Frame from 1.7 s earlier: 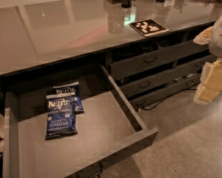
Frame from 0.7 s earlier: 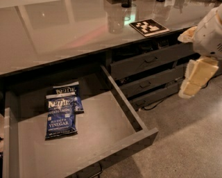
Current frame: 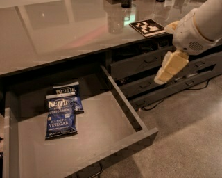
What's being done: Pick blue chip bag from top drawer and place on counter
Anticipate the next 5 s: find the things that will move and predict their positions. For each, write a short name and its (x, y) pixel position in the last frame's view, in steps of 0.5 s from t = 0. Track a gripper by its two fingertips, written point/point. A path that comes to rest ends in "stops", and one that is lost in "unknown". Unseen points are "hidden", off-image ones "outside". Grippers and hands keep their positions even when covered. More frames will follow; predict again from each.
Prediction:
robot gripper: (165, 29)/(158, 82) (144, 26)/(142, 75) (122, 32)/(130, 76) (105, 40)/(123, 80) (99, 46)/(125, 83) (92, 52)/(115, 92) (79, 59)/(100, 100) (70, 65)/(89, 106) (61, 72)/(82, 110) (52, 79)/(74, 114) (51, 83)/(72, 116)

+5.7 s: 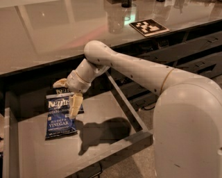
blue chip bag: (61, 116) (61, 116) (61, 116) (61, 116) (61, 117) (60, 118) (56, 125) (51, 134) (46, 143) (80, 124) (115, 105)
robot gripper: (54, 86)/(72, 118) (56, 91)/(70, 123) (58, 97)/(69, 128) (61, 103)/(67, 132) (62, 106)/(65, 131) (62, 107)/(65, 129) (60, 112)/(62, 133) (57, 120)/(58, 142) (53, 128)/(54, 154) (88, 108)/(88, 136) (123, 87)/(123, 117)

